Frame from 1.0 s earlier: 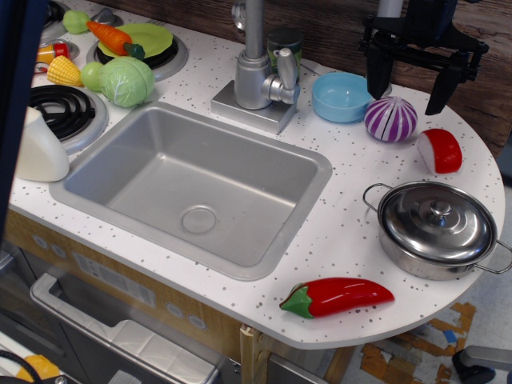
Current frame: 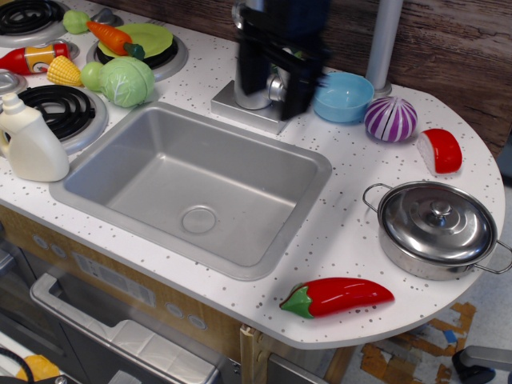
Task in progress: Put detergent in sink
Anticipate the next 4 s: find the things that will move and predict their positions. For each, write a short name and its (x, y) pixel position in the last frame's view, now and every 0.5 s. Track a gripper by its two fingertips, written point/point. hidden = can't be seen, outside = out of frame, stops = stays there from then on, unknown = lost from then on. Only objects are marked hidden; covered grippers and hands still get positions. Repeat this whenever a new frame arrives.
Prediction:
cream detergent bottle: (33, 144) (33, 144) (33, 144) (33, 144) (33, 144) (50, 129) (122, 119) (178, 162) (232, 194)
black robot gripper: (249, 94)/(288, 118) (134, 61)/(152, 93) (34, 43)/(40, 75) (24, 83)/(8, 115) (22, 118)/(6, 143) (36, 106)/(25, 124) (112, 98)/(105, 114) (173, 143)/(168, 160) (215, 162)/(210, 199)

